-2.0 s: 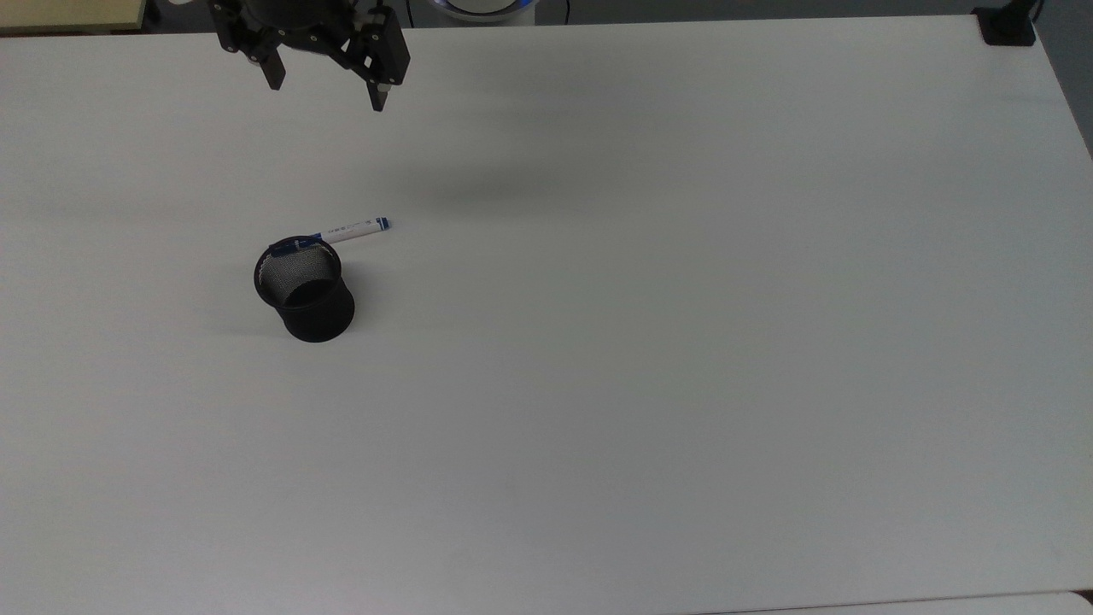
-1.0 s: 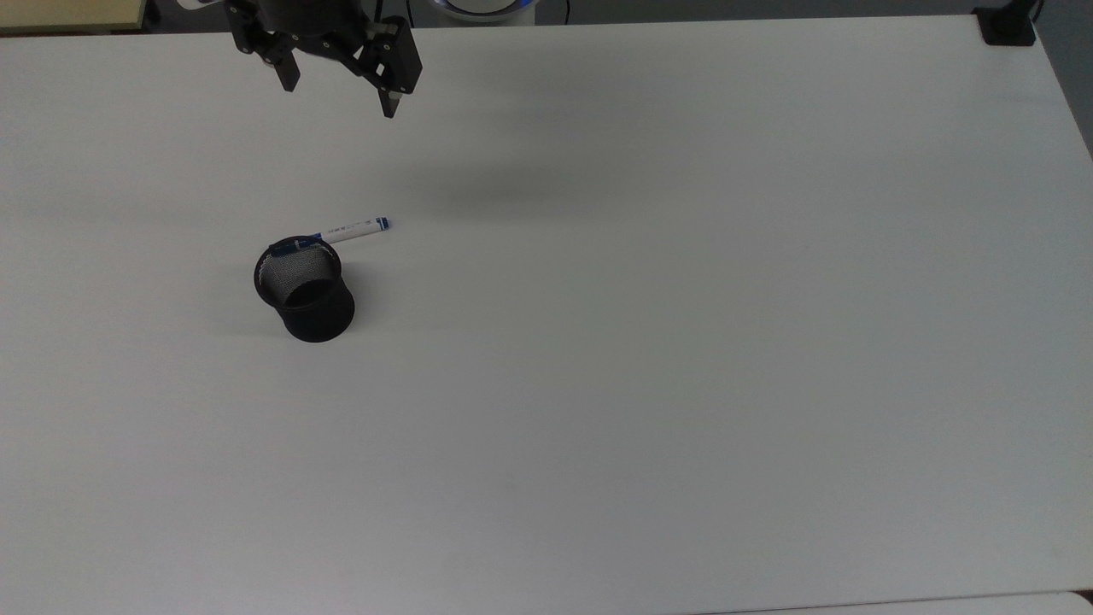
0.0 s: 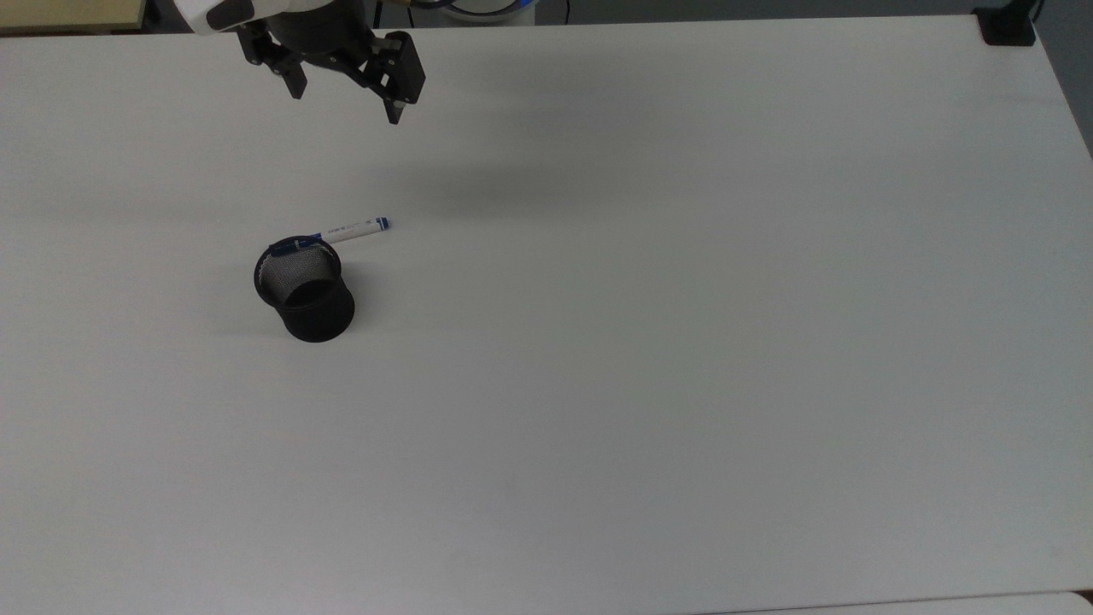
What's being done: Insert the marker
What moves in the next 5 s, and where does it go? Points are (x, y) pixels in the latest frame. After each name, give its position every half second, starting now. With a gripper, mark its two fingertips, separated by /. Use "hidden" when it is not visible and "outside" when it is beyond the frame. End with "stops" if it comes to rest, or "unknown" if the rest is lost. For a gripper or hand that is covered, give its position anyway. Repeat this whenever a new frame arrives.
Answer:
gripper: (304, 93)/(392, 116) (281, 101)/(358, 130) (271, 152)/(325, 196) (234, 162)/(272, 208) (229, 184)/(252, 223) (245, 209)/(262, 237) (269, 232)/(284, 255) (273, 237)/(287, 259) (278, 242)/(292, 266) (284, 250)/(294, 266) (290, 252)/(295, 261)

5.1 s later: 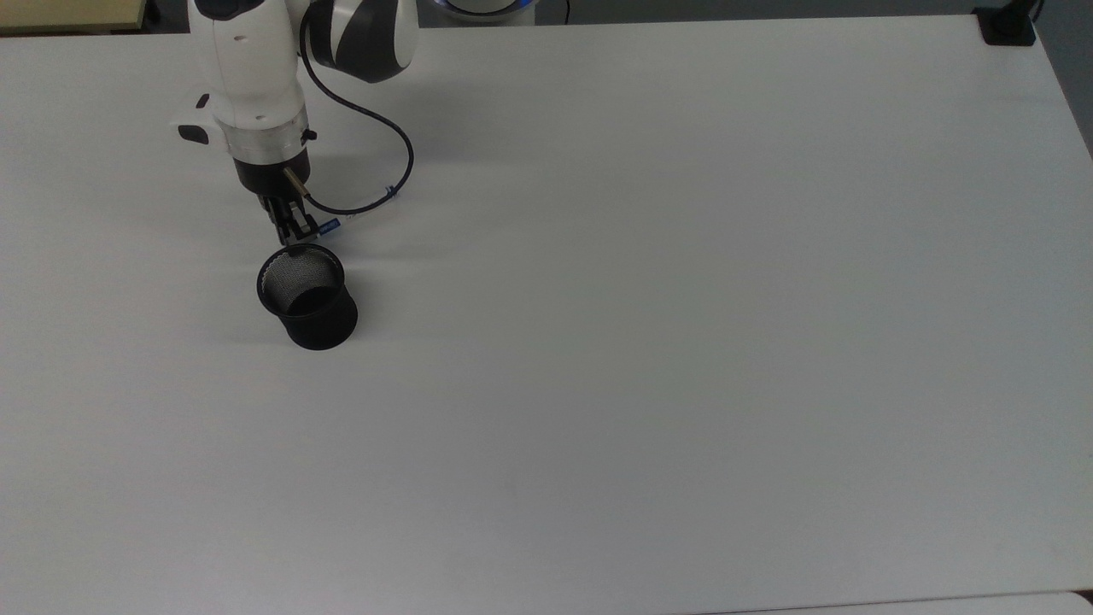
blue and white marker: (343, 219) (331, 149) (255, 153) (225, 230) (216, 282) (243, 298) (265, 306) (253, 296) (268, 296) (305, 305) (306, 301)
gripper: (292, 246)/(298, 255) (277, 183)/(285, 192) (190, 191)/(202, 199) (162, 268)/(179, 275) (155, 321)/(172, 328) (199, 333)/(215, 339) (210, 331)/(224, 339) (200, 322)/(215, 329) (196, 313)/(212, 319) (191, 304)/(235, 323) (181, 278)/(252, 311)

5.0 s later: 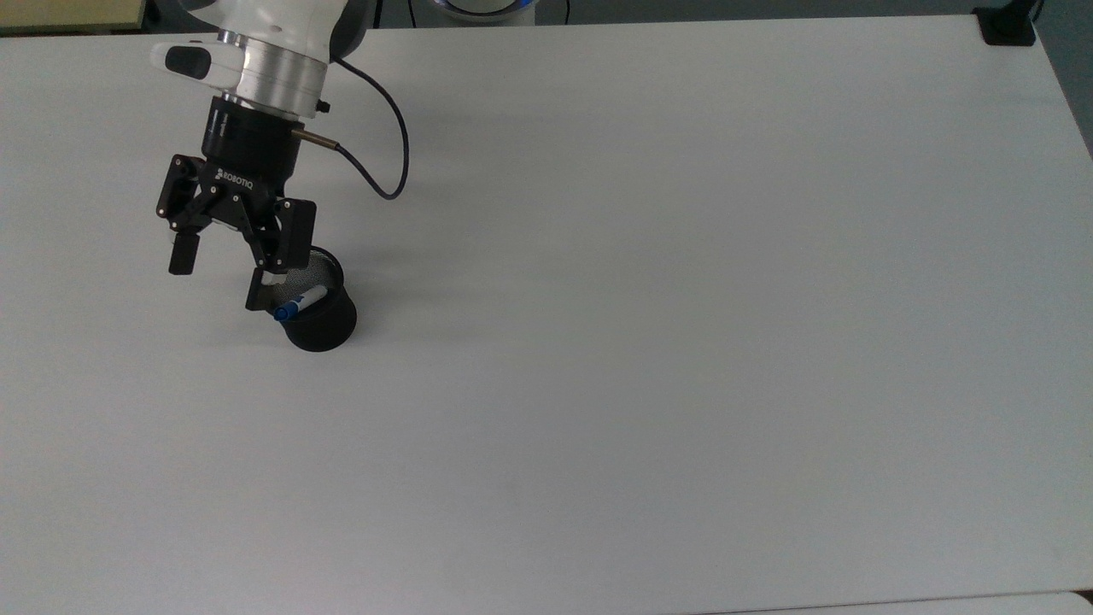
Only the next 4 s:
gripper: (185, 278)/(255, 311) (218, 284)/(281, 316) (189, 276)/(241, 315) (219, 270)/(254, 321) (302, 250)/(339, 310) (373, 193)/(451, 236) (364, 97)/(457, 110) (359, 36)/(449, 51) (339, 37)/(426, 58)

